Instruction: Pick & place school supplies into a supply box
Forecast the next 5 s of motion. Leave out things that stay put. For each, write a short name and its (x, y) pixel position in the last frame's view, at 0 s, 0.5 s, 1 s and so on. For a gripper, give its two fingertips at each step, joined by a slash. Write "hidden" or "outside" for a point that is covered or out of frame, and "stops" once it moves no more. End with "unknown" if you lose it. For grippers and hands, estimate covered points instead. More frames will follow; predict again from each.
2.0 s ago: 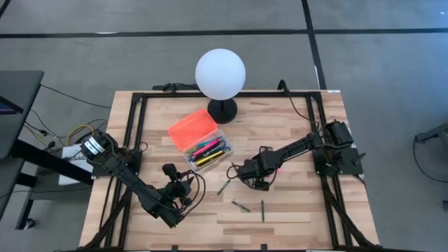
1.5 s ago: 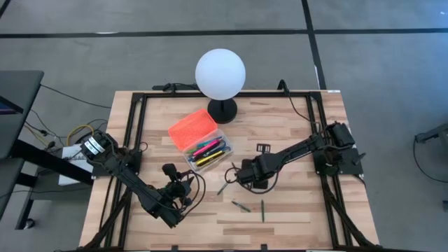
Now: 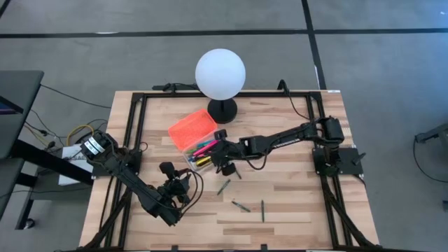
robot's left gripper: (188, 169)/(191, 173) (188, 169)/(190, 174) (188, 169)/(190, 174) (190, 171)/(192, 176) (211, 179)/(213, 185) (222, 175)/(224, 181) (227, 178)/(229, 184) (226, 179)/(228, 185) (226, 182)/(228, 187) (224, 187)/(224, 188) (221, 190)/(221, 192)
robot's right gripper: (212, 151)/(212, 151) (213, 150)/(212, 147) (216, 150)/(216, 145) (233, 152)/(233, 147) (254, 165)/(254, 159) (259, 174)/(258, 168) (255, 179)/(254, 174) stops

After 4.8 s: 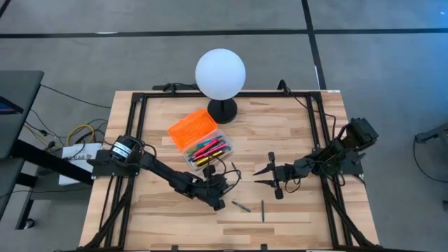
robot's left gripper: (222, 189)/(222, 190) (218, 193)/(218, 194) (208, 199)/(209, 200) (207, 199)/(207, 201) (208, 198)/(209, 198) (208, 196)/(208, 196) (213, 196)/(213, 196) (209, 167)/(209, 168) (200, 150)/(201, 151) (200, 148)/(201, 150) (202, 156)/(203, 159)

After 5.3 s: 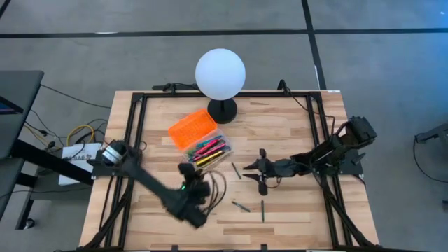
robot's left gripper: (203, 168)/(204, 171) (192, 190)/(193, 193) stops
robot's right gripper: (243, 175)/(243, 169) (236, 170)/(238, 165) (237, 172)/(239, 168) (235, 171)/(237, 166) (240, 171)/(241, 169) (242, 175)/(243, 174) (243, 177)/(244, 175) (247, 177)/(248, 177) (256, 180)/(256, 180) stops

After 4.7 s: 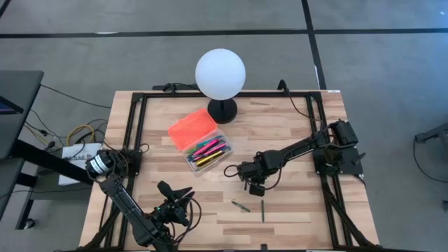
dark gray crayon: hidden hidden hidden hidden hidden hidden hidden hidden (235, 168) (216, 159) (210, 155)
robot's right gripper: (259, 182)/(259, 180) (257, 180)/(257, 178) (257, 180)/(257, 177) (256, 178)/(256, 176) (255, 178)/(255, 175) (256, 177)/(256, 177) (257, 177)/(257, 177) (256, 177)/(256, 177) (240, 168)/(240, 168) (218, 157)/(218, 157) (219, 150)/(219, 149)

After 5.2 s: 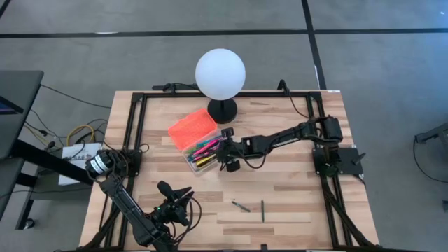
robot's left gripper: (192, 187)/(193, 190) (192, 187)/(193, 190) (198, 183)/(200, 186) (222, 194)/(222, 198) (242, 207)/(241, 211) (246, 209)/(245, 213) (247, 206)/(246, 210) (243, 205)/(242, 208) (239, 204)/(238, 205) (229, 202)/(229, 202) (217, 199)/(217, 200)
robot's right gripper: (220, 150)/(220, 146) (226, 158)/(225, 153) (246, 164)/(246, 159) (259, 175)/(258, 169) (264, 186)/(262, 180) (272, 185)/(270, 180) stops

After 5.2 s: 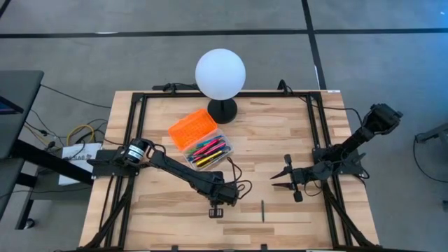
robot's left gripper: (216, 198)/(216, 199) (218, 198)/(217, 200) (217, 197)/(217, 197) (213, 182)/(213, 182) (205, 159)/(205, 159) (198, 149)/(199, 152) (202, 154)/(203, 160) (202, 174)/(204, 180) (198, 182)/(202, 189) stops
robot's right gripper: (272, 185)/(270, 180) (272, 185)/(270, 180) (272, 185)/(270, 180) (272, 185)/(270, 180) (271, 184)/(270, 179) (271, 184)/(270, 179) (271, 190)/(269, 185) (269, 202)/(267, 197) (261, 215)/(258, 210) (263, 215)/(260, 211) (264, 210)/(261, 206)

